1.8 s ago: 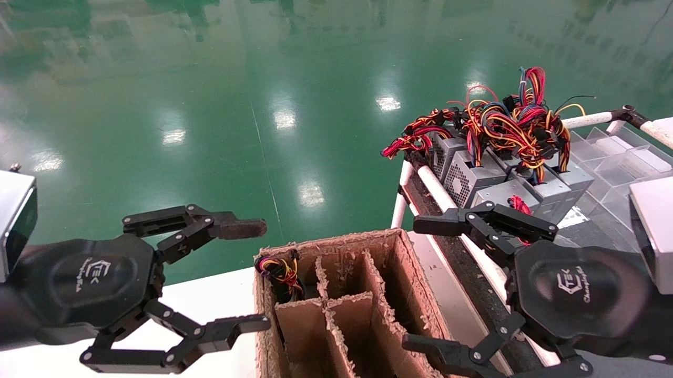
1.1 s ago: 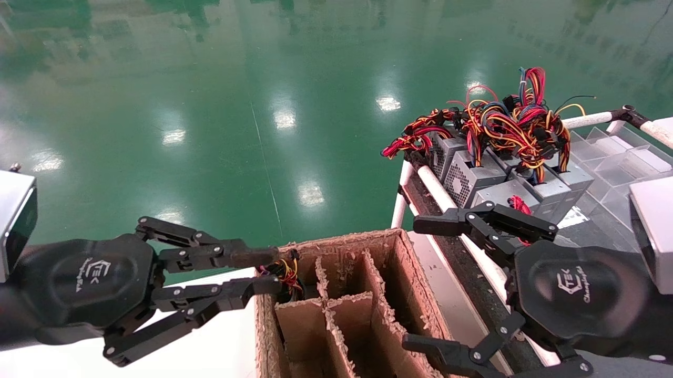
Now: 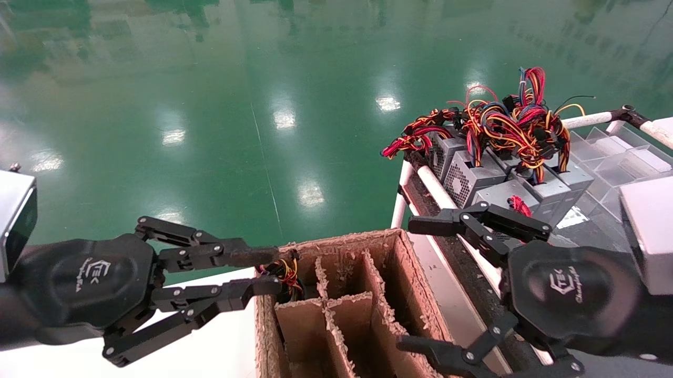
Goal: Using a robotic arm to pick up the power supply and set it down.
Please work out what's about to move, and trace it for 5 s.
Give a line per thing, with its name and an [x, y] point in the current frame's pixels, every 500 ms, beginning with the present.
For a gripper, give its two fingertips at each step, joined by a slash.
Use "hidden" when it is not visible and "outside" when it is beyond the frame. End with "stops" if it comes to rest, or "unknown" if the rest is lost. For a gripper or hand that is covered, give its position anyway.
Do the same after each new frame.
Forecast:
grey power supply with colored cables: [290, 293] [290, 293] [290, 293] [290, 293] [290, 293] [290, 293] [290, 293] [290, 293] [291, 292] [294, 285] [318, 238]
robot's left gripper: [279, 278]/[279, 263] [274, 298]/[274, 246] [262, 325]/[263, 226] [255, 335]/[258, 220] stops
robot's right gripper: [399, 327]/[408, 239] [379, 294]/[393, 224] [325, 305]/[343, 245] [282, 298]/[304, 246] [250, 289]/[274, 245] [244, 307]/[265, 261] [245, 304]/[263, 267] [252, 293]/[261, 275] [258, 283]/[261, 277] [262, 248]/[265, 243] [308, 145]/[311, 140]

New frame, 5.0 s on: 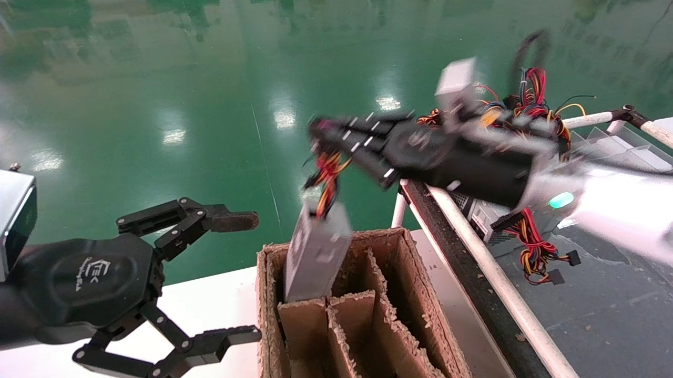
grey power supply with colored cables: [318, 238] [430, 140] [547, 178] hidden hidden [590, 258] [580, 237] [577, 232] [568, 237] [564, 232] [564, 232]
robot's right gripper: [308, 145]/[311, 140] [429, 25]/[433, 19] [608, 2]/outside outside outside [640, 146]/[645, 143] [615, 138]/[621, 135] [613, 135]/[618, 132] [604, 146]/[610, 143] [617, 132]/[632, 124] [581, 102]/[616, 79]

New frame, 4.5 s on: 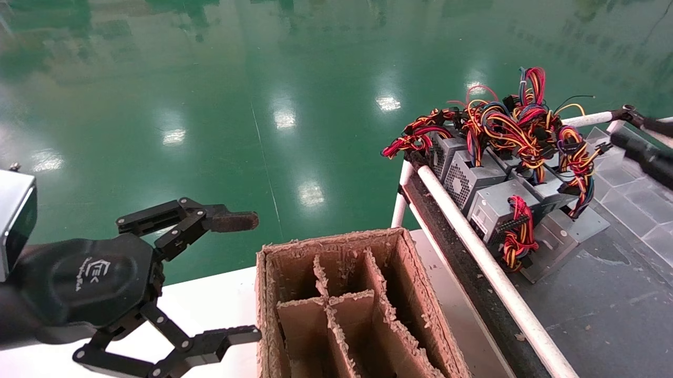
robot's right gripper: [617, 132]/[632, 124] [581, 102]/[616, 79] [505, 129]/[541, 85] [450, 192]/[476, 129] [416, 284]/[428, 201] [405, 353]/[410, 256] [405, 349]/[411, 252] stops

